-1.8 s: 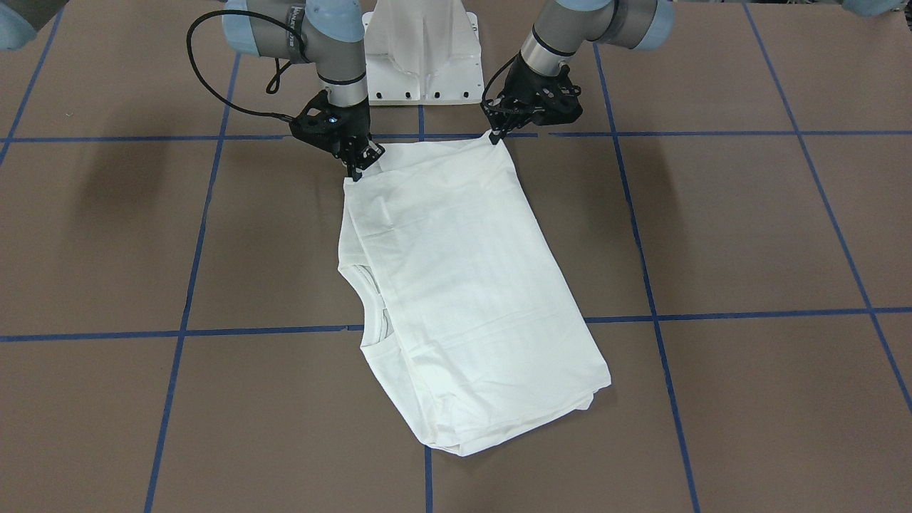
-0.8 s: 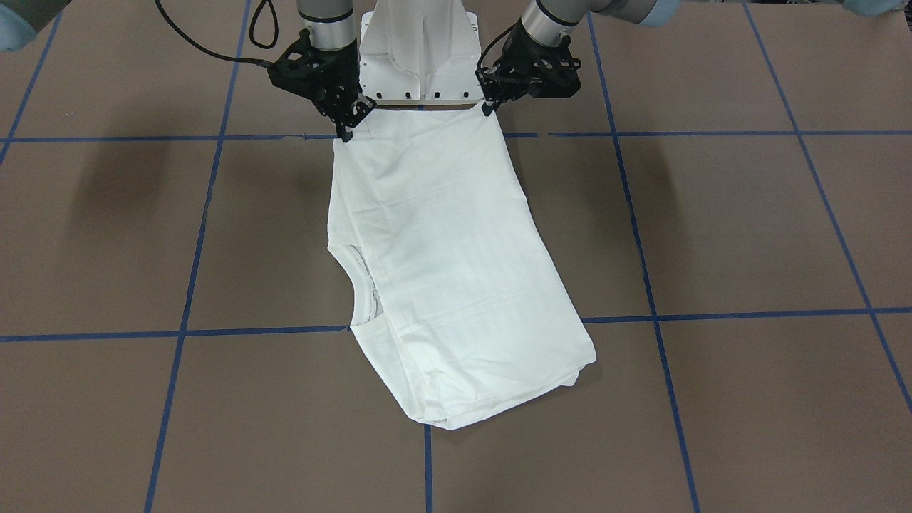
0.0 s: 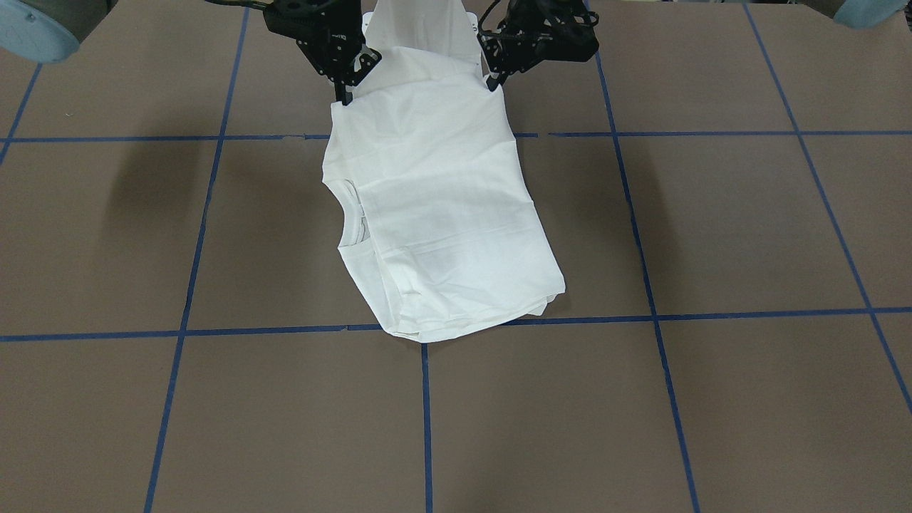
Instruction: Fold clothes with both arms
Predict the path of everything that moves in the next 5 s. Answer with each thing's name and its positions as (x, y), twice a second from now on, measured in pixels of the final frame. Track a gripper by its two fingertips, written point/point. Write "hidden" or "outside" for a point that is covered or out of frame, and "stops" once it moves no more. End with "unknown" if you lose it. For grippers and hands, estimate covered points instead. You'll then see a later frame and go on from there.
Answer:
white T-shirt: (435, 214) (448, 241) (461, 266) (464, 271) (467, 276) stops
robot's left gripper: (492, 89)/(491, 89) (530, 169)/(530, 169) (559, 243)/(559, 243) (571, 300)/(570, 300) (572, 309)/(553, 313) (635, 290)/(583, 286) (654, 287)/(601, 280) (654, 284)/(600, 276) (652, 278)/(598, 270) stops
robot's right gripper: (347, 104)/(344, 103) (381, 177)/(379, 176) (409, 254)/(406, 253) (405, 286)/(402, 285) (426, 297)/(412, 293) (468, 278)/(417, 266) (482, 258)/(432, 250) (468, 288)/(419, 278) (446, 353)/(393, 344) (444, 384)/(386, 375) (449, 344)/(392, 338)

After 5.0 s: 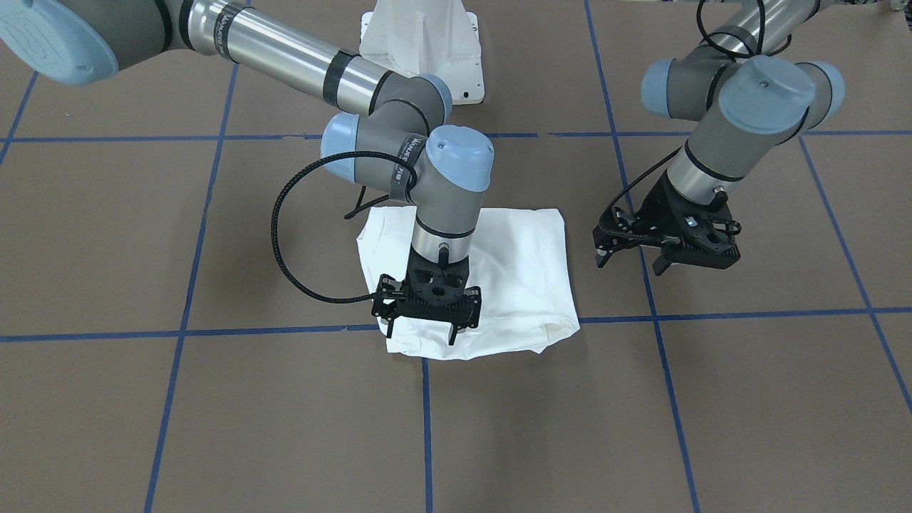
robot's left gripper: (653, 271)/(600, 264) (652, 270)/(599, 262) (650, 268)/(597, 260) (649, 265)/(596, 258) (648, 265)/(595, 258) (649, 265)/(596, 258) (648, 265)/(595, 257) (647, 265)/(595, 257) (647, 265)/(595, 257) (661, 254)/(608, 247) (732, 226)/(678, 215)
robot's right gripper: (448, 343)/(391, 336) (421, 339)/(369, 332) (384, 364)/(332, 357) (384, 366)/(329, 362) (407, 302)/(353, 300) (426, 246)/(376, 244) (424, 233)/(376, 231) (424, 227)/(377, 224) (426, 221)/(378, 219) (380, 233)/(323, 232) (204, 252)/(137, 263)

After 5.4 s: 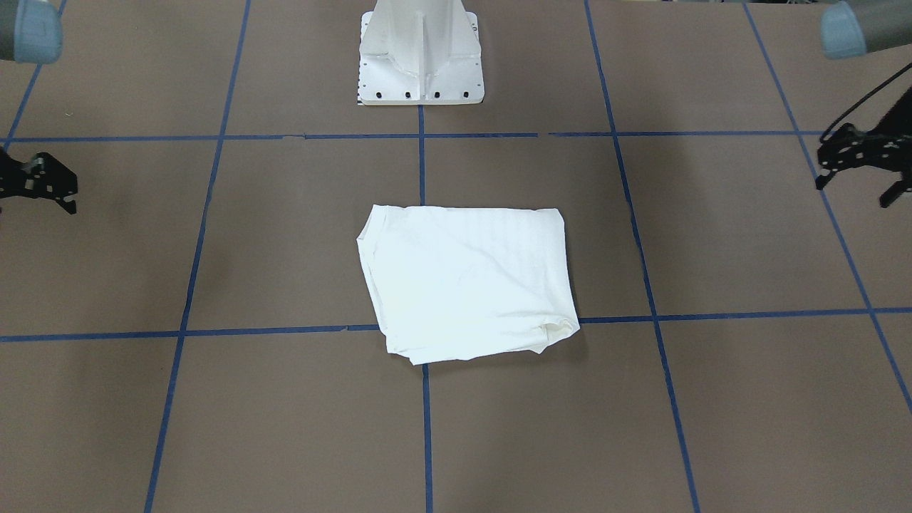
robot's left gripper: (872, 205)/(814, 188) outside outside outside outside outside outside outside stops
robot's right gripper: (75, 211)/(6, 227) outside outside outside outside outside stops

